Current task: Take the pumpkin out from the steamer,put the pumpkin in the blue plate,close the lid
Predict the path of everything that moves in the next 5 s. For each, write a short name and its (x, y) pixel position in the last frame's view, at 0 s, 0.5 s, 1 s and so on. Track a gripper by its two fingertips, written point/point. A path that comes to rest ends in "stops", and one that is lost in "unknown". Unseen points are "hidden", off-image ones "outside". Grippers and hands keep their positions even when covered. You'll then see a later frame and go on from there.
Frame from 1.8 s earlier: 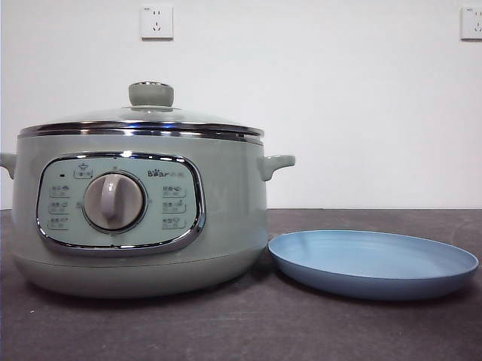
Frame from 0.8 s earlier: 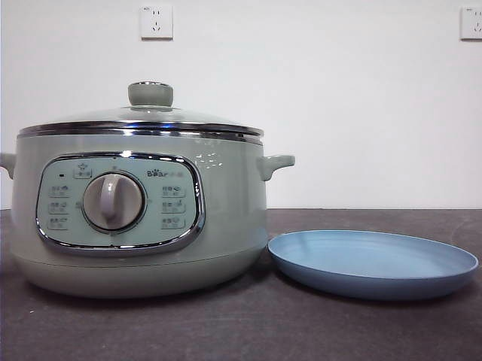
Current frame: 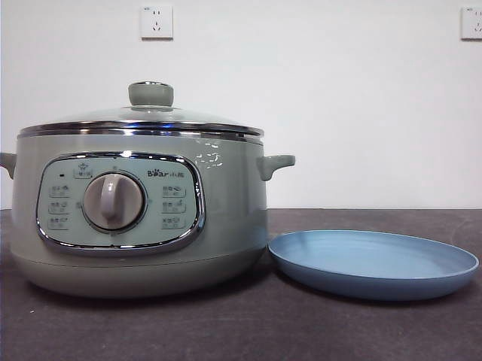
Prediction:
glass lid with knob: (142, 117) (142, 117) (142, 117) (142, 117) (142, 117) (142, 117) (141, 112) (109, 24) hidden hidden hidden
left gripper: outside outside outside (117, 52)/(161, 30) (133, 97)/(182, 85) (136, 105)/(176, 99) (137, 100)/(171, 97) outside outside outside outside
right gripper: outside outside outside outside outside outside outside (399, 0)/(419, 17) (283, 0)/(317, 50) (164, 93)/(229, 117) (127, 189)/(193, 189)

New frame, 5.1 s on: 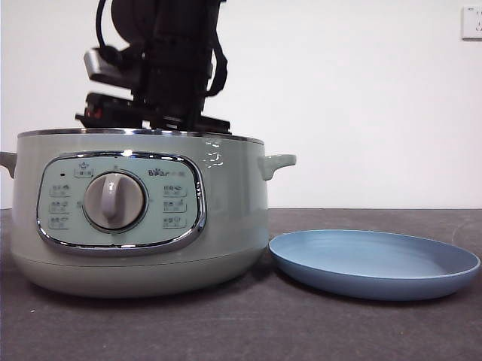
glass lid with knob: hidden hidden hidden hidden hidden hidden (122, 59) (138, 106) (142, 118) stops
small orange pumpkin: hidden (212, 79) (392, 26) (372, 155) (368, 234) (370, 243) stops
left gripper: outside outside outside outside outside outside (134, 47)/(170, 48) (139, 88)/(174, 88) (139, 105)/(175, 103) (103, 57)/(148, 49) outside
right gripper: (124, 207)/(188, 203) (173, 83)/(239, 80) (347, 30)/(418, 20) (329, 160)/(400, 148) (325, 240)/(399, 227) (339, 135)/(412, 141) (364, 33)/(438, 54) (375, 23)/(450, 46) (376, 24)/(450, 47) (381, 9)/(455, 32) outside

